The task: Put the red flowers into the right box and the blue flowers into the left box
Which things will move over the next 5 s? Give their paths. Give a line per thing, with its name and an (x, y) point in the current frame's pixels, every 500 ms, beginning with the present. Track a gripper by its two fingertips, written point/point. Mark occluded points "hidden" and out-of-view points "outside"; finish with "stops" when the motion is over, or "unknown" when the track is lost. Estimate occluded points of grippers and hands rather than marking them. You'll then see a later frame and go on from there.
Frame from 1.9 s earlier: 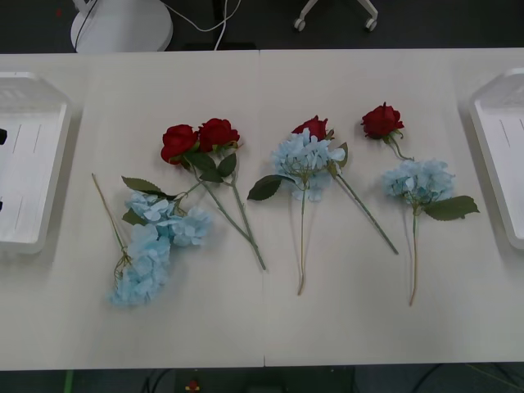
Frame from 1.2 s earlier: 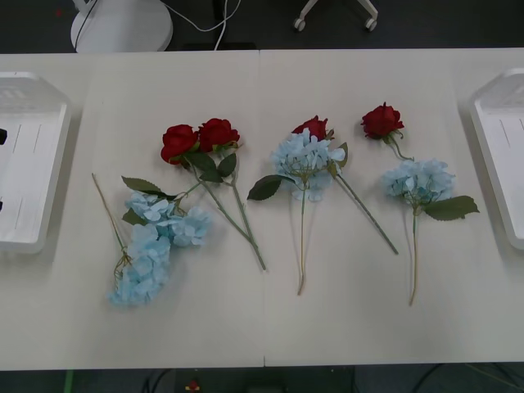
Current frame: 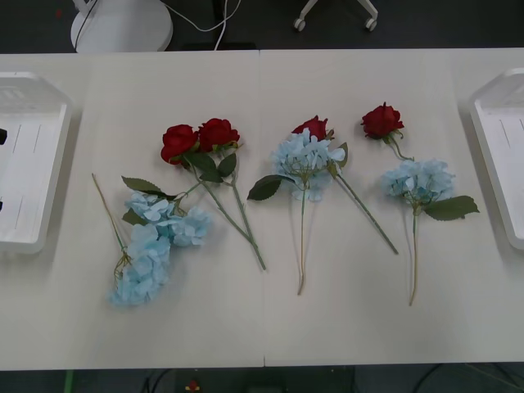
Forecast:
robot's left gripper: outside/(2, 142) outside/(2, 142) outside/(2, 142) outside/(4, 143) (9, 198)/(9, 146) (34, 189)/(25, 151) (21, 225)/(5, 191) (64, 226)/(53, 190) (98, 183)/(80, 169) (112, 128)/(104, 168) (101, 148)/(92, 202)
robot's right gripper: outside outside outside outside (508, 195)/(509, 140) (442, 114)/(454, 87) (436, 107)/(460, 85) (411, 134)/(439, 113) (399, 152)/(428, 134) (388, 160)/(418, 141) (389, 165)/(419, 146)

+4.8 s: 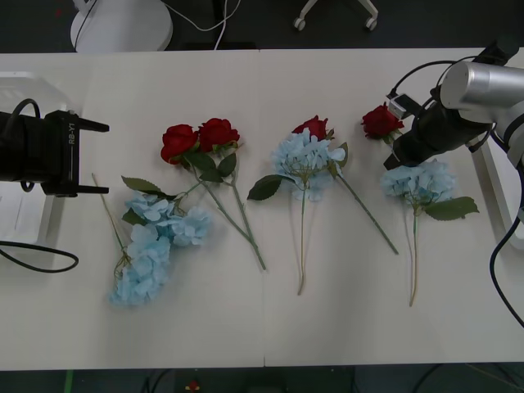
red rose: (396, 147) (396, 148) (396, 149) (394, 152) (392, 153) (390, 131) (461, 100) hidden (522, 106) (522, 116) (521, 131)
blue hydrangea: (423, 210) (423, 212) (424, 214) (424, 217) (423, 217) (412, 210) (405, 205) stops
blue hydrangea: (134, 252) (134, 252) (134, 252) (134, 252) (134, 252) (131, 264) (127, 281) (127, 287) stops
robot's left gripper: (106, 133)/(106, 187) (77, 179)/(88, 225) (49, 207)/(70, 245) (74, 213)/(102, 242) (101, 209)/(129, 237) (104, 224)/(133, 252) (99, 251)/(126, 282) (107, 260)/(117, 272) (78, 193)/(75, 239) (79, 215)/(45, 259) (88, 273)/(41, 309)
robot's right gripper: (388, 164)/(419, 146) (388, 172)/(418, 153) (388, 176)/(417, 159) (398, 174)/(407, 168) (402, 171)/(403, 171) (382, 154)/(383, 154) (457, 124)/(458, 124) outside outside outside (497, 135)/outside

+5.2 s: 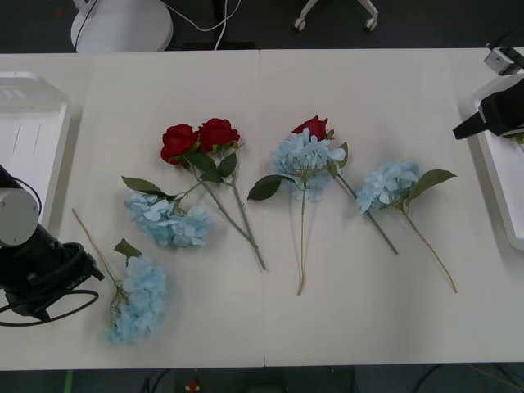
red rose: (521, 138) (518, 131) (516, 127) (516, 127) (516, 127) (516, 127) (516, 127) hidden (516, 127) stops
blue hydrangea: (405, 205) (405, 205) (405, 205) (405, 205) (405, 205) (405, 205) (411, 194) (410, 150) (333, 79) (232, 49) (143, 53)
blue hydrangea: (127, 287) (127, 287) (130, 286) (133, 285) (135, 290) (98, 273) (101, 195) (109, 156) (114, 172) stops
robot's left gripper: (97, 278)/(50, 313) (114, 279)/(66, 308) (121, 273)/(76, 300) (130, 273)/(97, 293) (122, 281)/(121, 281) (89, 257)/(89, 257) (74, 189)/(74, 190) (101, 175)/(101, 175) (96, 171)/(112, 204) (75, 177)/(28, 198) (108, 173)/(68, 165)
robot's right gripper: (461, 132)/(497, 126) (428, 187)/(456, 169) (425, 213)/(454, 189) (397, 222)/(426, 199) (397, 229)/(427, 206) (396, 227)/(419, 210) (408, 217)/(408, 217) (418, 170)/(418, 169) (334, 101)/(334, 101) (220, 68)/(221, 68) (138, 83)/(139, 83)

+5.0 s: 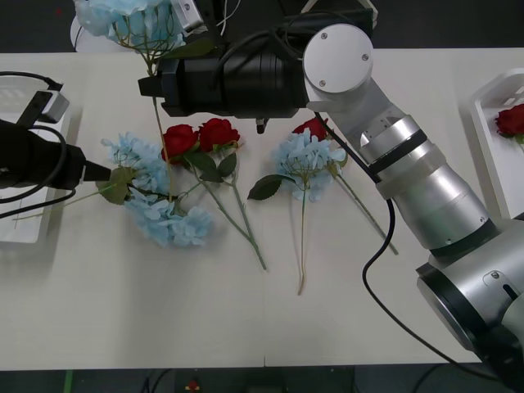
blue hydrangea: (143, 53) (128, 54) (128, 55) (127, 57) (125, 58) (107, 57) (57, 45) hidden (4, 138) (8, 129) (8, 129)
robot's left gripper: (108, 173)/(68, 165) (141, 186)/(116, 175) (127, 162)/(114, 155) (196, 171)/(175, 165) (189, 158)/(187, 158) (187, 157)/(187, 156) (84, 130)/(84, 130) outside outside outside (68, 200)/(42, 169)
robot's right gripper: (138, 83)/(139, 83) (122, 83)/(123, 83) (123, 84)/(124, 83) (122, 88)/(122, 88) (122, 88)/(122, 88) (112, 90)/(131, 86) (110, 97)/(150, 87) (259, 149)/(290, 130) (348, 159)/(383, 136) (347, 184)/(381, 165) (335, 192)/(368, 171)

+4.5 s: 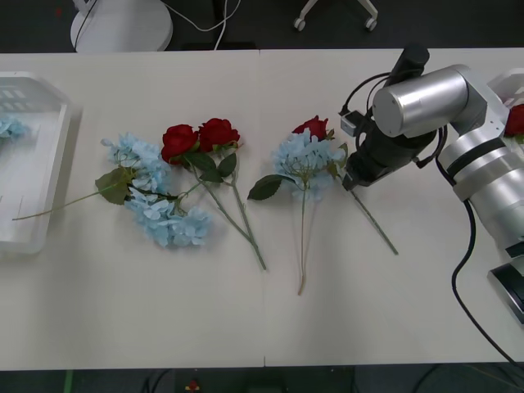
blue hydrangea: (115, 175) (115, 175) (115, 175) (115, 177) (113, 173) (98, 151) hidden hidden hidden hidden hidden
red rose: (337, 170) (337, 170) (337, 170) (337, 170) (337, 168) (369, 146) (452, 90) (519, 51) (519, 82) (519, 100) hidden
robot's left gripper: outside (68, 200)/(42, 169) (109, 206)/(84, 177) (117, 211)/(101, 190) (114, 201)/(114, 200) (63, 150)/(63, 150) outside outside outside outside (109, 140)/(62, 144)
robot's right gripper: (347, 184)/(381, 165) (335, 192)/(368, 171) (330, 193)/(362, 172) (329, 195)/(355, 178) (344, 180)/(345, 179) (354, 163)/(355, 163) (478, 105)/(478, 105) outside outside outside (471, 128)/(514, 115)

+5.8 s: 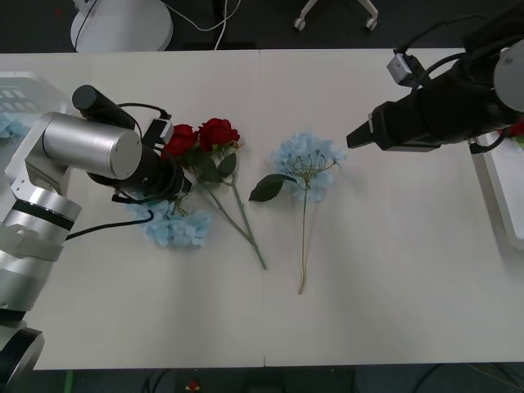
blue hydrangea: (302, 188) (302, 188) (302, 188) (302, 188) (304, 188) (297, 187) (289, 161) (326, 104) (311, 51) (277, 33) (225, 25)
blue hydrangea: (174, 207) (174, 207) (163, 204) (118, 187) (122, 174) (170, 182) (196, 170) (201, 170) (203, 187) stops
red rose: (202, 180) (202, 180) (196, 176) (167, 154) (161, 133) (173, 138) (162, 159) stops
red rose: (224, 170) (224, 170) (216, 165) (183, 140) (182, 122) (204, 128) (191, 136) stops
robot's left gripper: (188, 186)/(149, 176) (199, 199)/(169, 187) (182, 195)/(181, 195) (116, 177)/(115, 177) (136, 163)/(135, 163) (178, 177)/(178, 177) (196, 174)/(195, 175) (197, 168)/(198, 179) (159, 158)/(144, 205) (151, 177)/(109, 177) (133, 173)/(106, 174)
robot's right gripper: (353, 140)/(394, 142) (324, 179)/(370, 181) (290, 198)/(335, 196) (271, 201)/(313, 202) (266, 202)/(308, 203) (280, 209)/(294, 210) (288, 188)/(288, 188) (324, 139)/(325, 139) (307, 92)/(307, 92) (269, 54)/(270, 54) (221, 33)/(221, 33)

